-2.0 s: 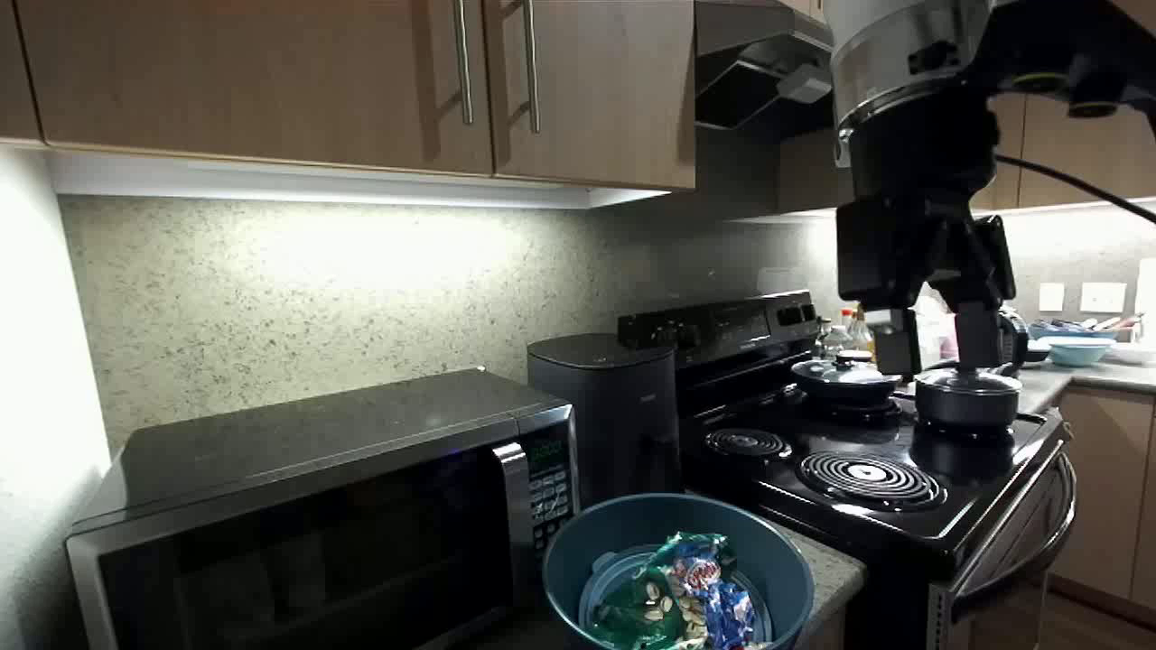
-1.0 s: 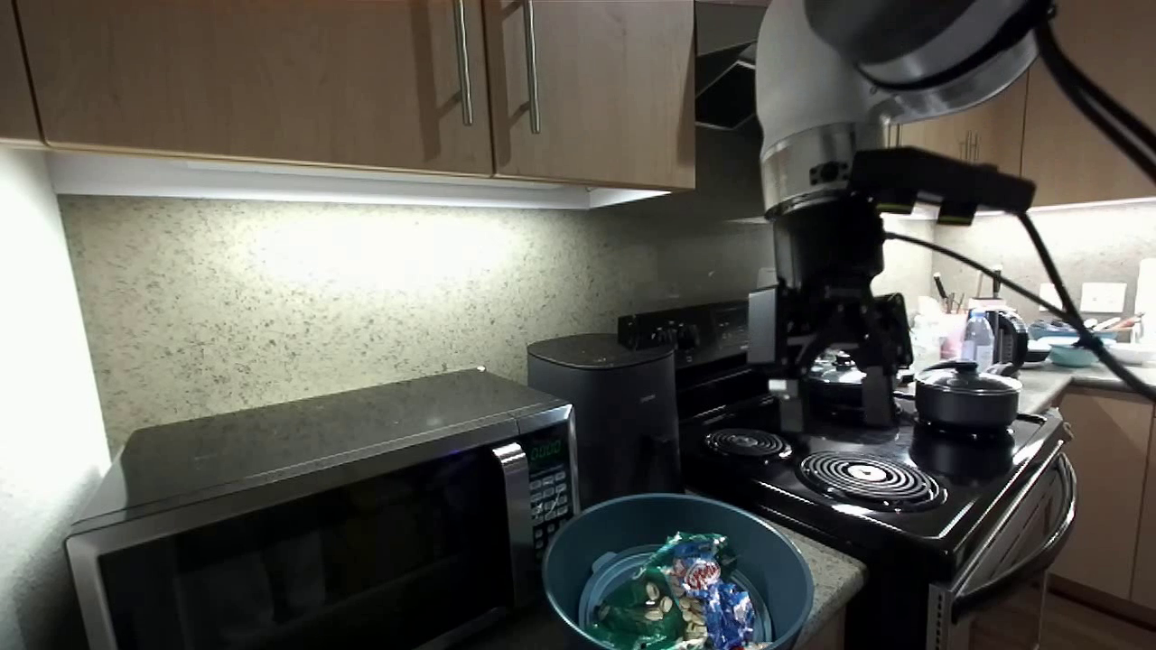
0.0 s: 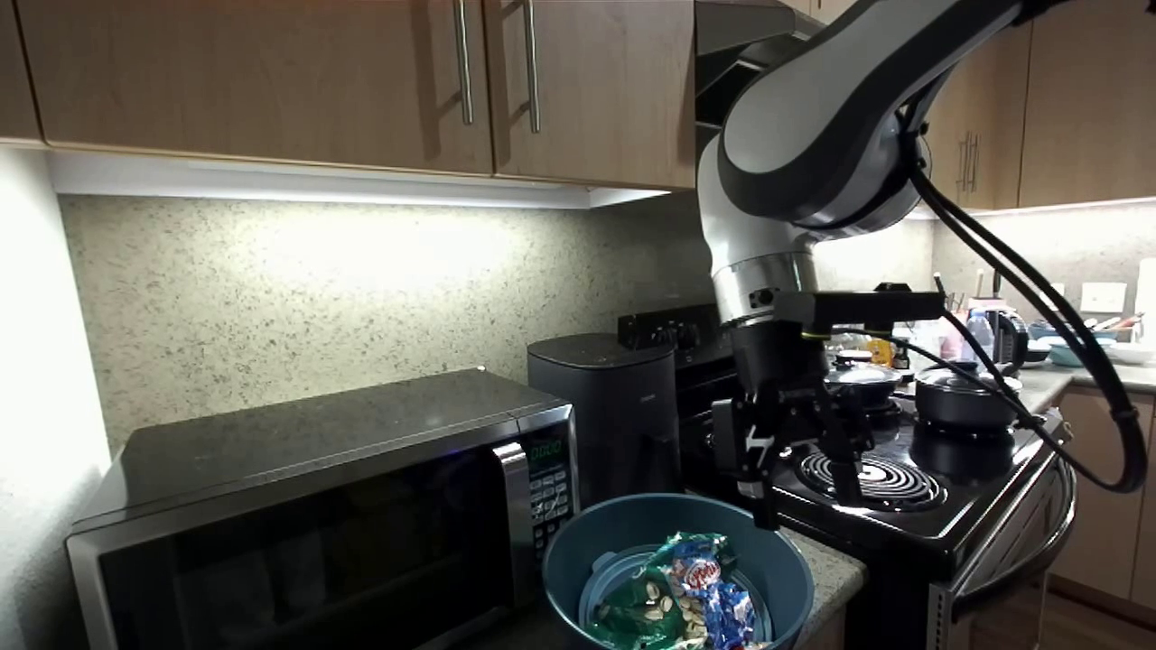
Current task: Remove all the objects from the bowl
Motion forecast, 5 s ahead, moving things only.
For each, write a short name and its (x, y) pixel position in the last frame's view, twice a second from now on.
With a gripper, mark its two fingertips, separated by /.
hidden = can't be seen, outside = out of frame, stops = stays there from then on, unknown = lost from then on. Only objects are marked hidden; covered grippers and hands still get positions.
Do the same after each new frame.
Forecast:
blue snack packet: (713, 599) (713, 599) (713, 599) (719, 600) (719, 578) (714, 535) (748, 492) (785, 477) (784, 472) (773, 474) (768, 498)
gripper: (849, 506)/(771, 526) (786, 533)/(712, 550) (733, 563)/(664, 580) (726, 592)/(681, 606) (695, 587)/(683, 590) (685, 533)/(680, 534) (736, 477)/(730, 477) (787, 458)/(781, 458) (781, 455)/(776, 455) (772, 444)/(768, 443) (774, 463)/(767, 461)

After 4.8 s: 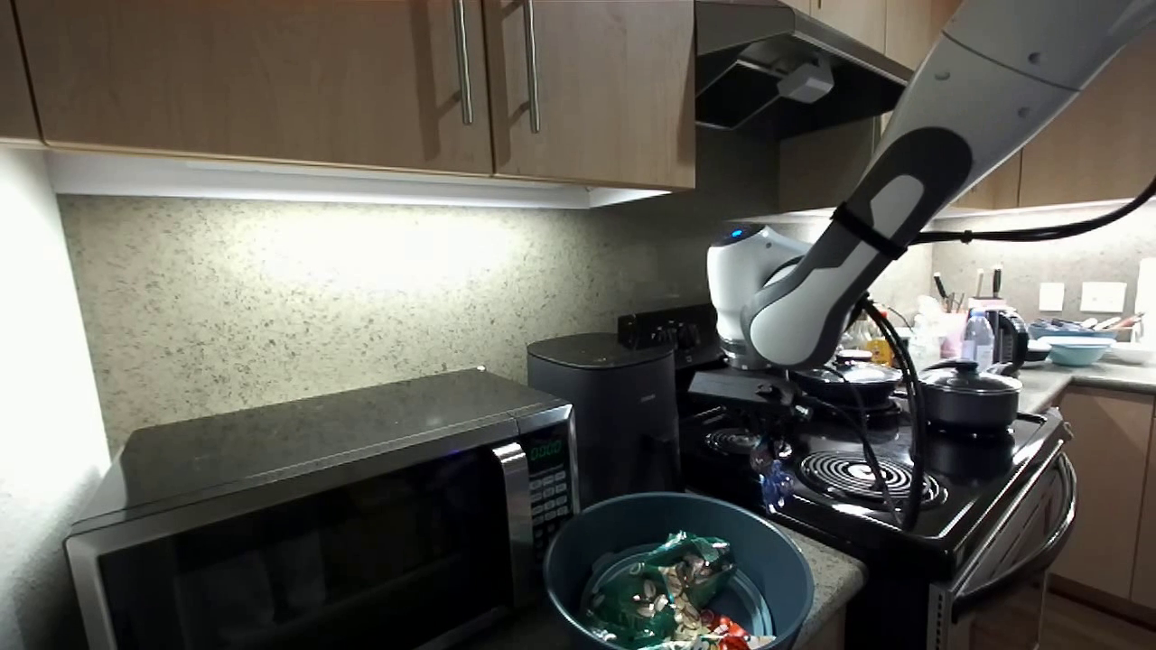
blue snack packet: (773, 482) (759, 523) stops
green snack packet: (661, 592) (661, 592) (661, 592) (661, 592) (661, 592) (659, 591) (654, 589) (649, 586) (672, 546) (720, 474) (751, 441)
gripper: (774, 455)/(771, 454) (776, 466)/(755, 461) (765, 455)/(712, 449) (742, 469)/(671, 467) (759, 528)/(686, 535) (754, 533)/(682, 539) (716, 569)/(657, 567) (694, 568)/(666, 566) (688, 513)/(678, 511) (749, 446)/(740, 443) (798, 421)/(791, 418)

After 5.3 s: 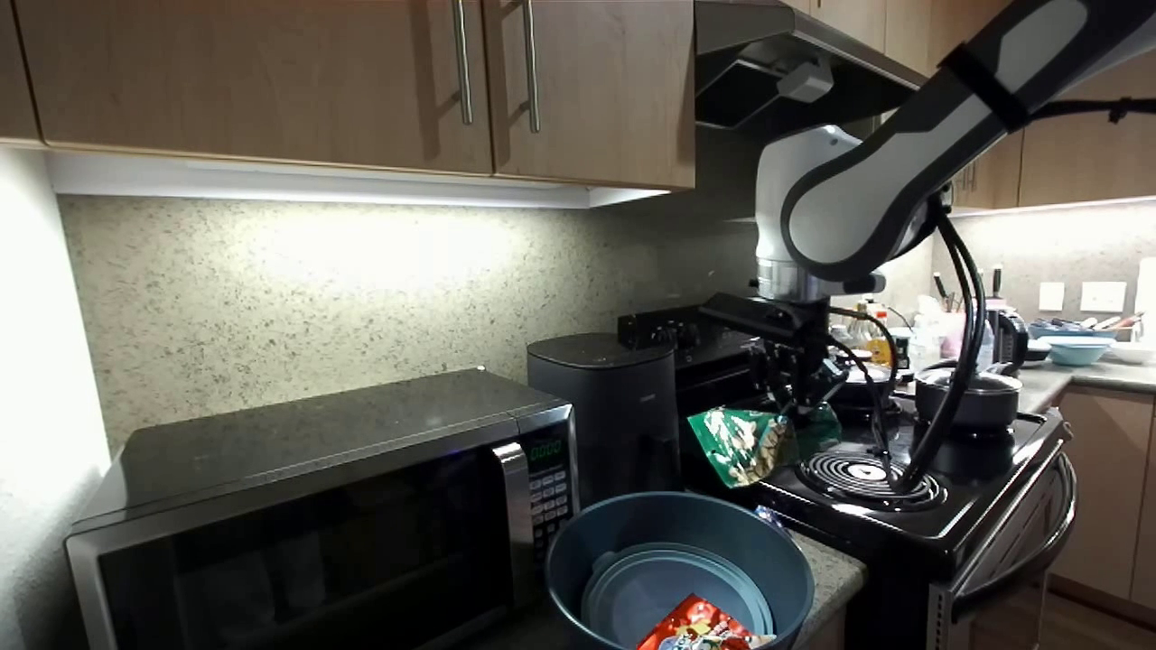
green snack packet: (760, 442) (762, 460) (758, 492) (763, 528) stops
gripper: (798, 426)/(791, 422) (799, 446)/(794, 443) (778, 476)/(774, 471) (769, 476)/(753, 459) (761, 441)/(724, 417) (774, 419)/(717, 406) (765, 440)/(703, 431) (743, 540)/(667, 539) (747, 554)/(670, 557) (747, 554)/(670, 557) (710, 565)/(637, 570)

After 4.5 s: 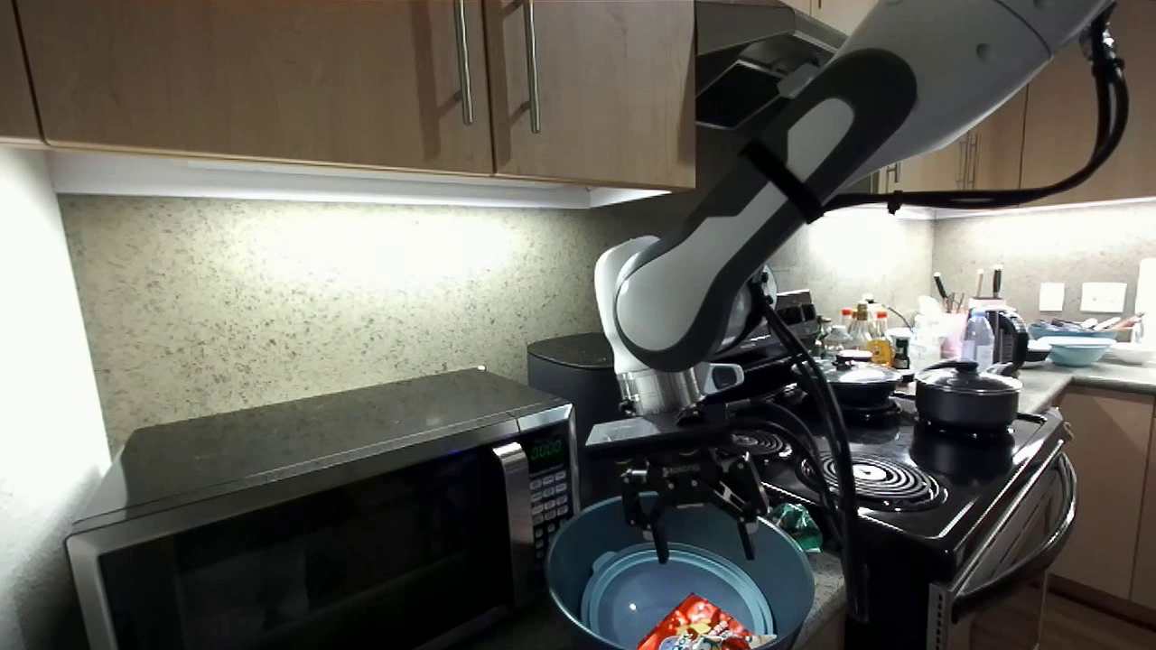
red snack packet: (701, 637) (704, 638) (707, 639) (713, 641) (714, 637) (699, 602) (691, 524) (701, 515) (710, 498) (713, 484) (711, 481)
gripper: (747, 554)/(670, 557) (707, 568)/(635, 573) (718, 624)/(647, 638) outside outside (689, 593)/(688, 593) (683, 516)/(683, 516) (686, 518)/(685, 518) (701, 490)/(700, 490) (693, 479)/(693, 479) (682, 475)/(682, 474)

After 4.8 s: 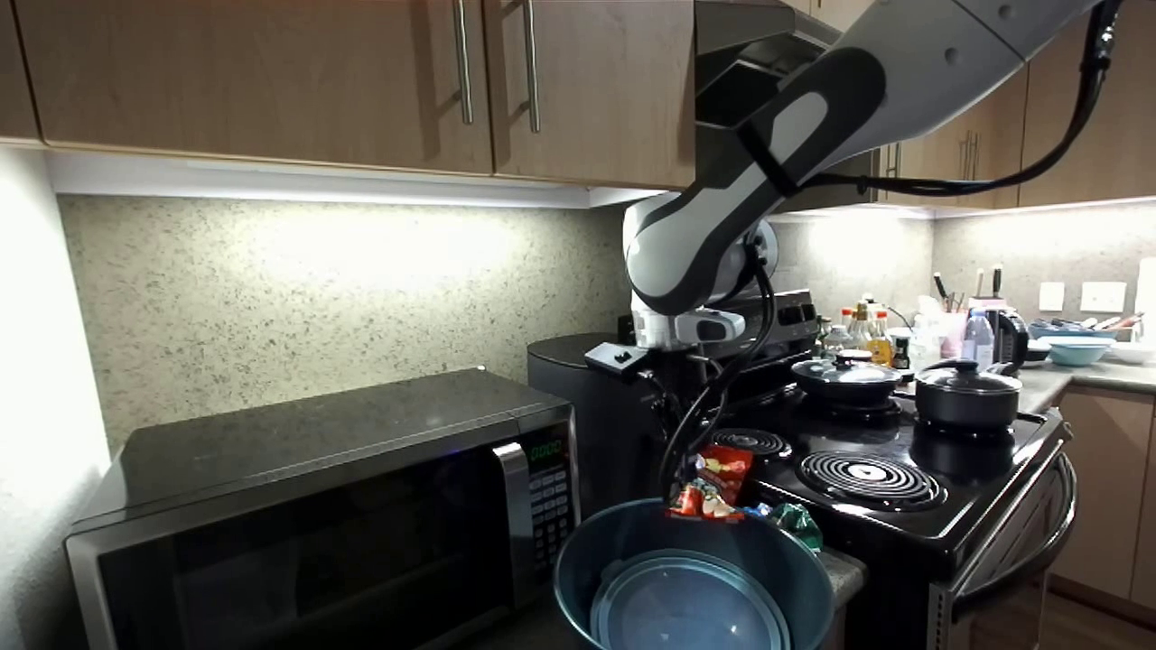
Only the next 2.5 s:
red snack packet: (710, 484) (712, 476) (715, 468) (718, 460) (719, 459) (712, 482)
gripper: (690, 478)/(690, 477) (676, 475)/(676, 475) (680, 477)/(680, 477) (703, 451)/(703, 450) (703, 450)/(703, 450) (704, 441)/(706, 438)

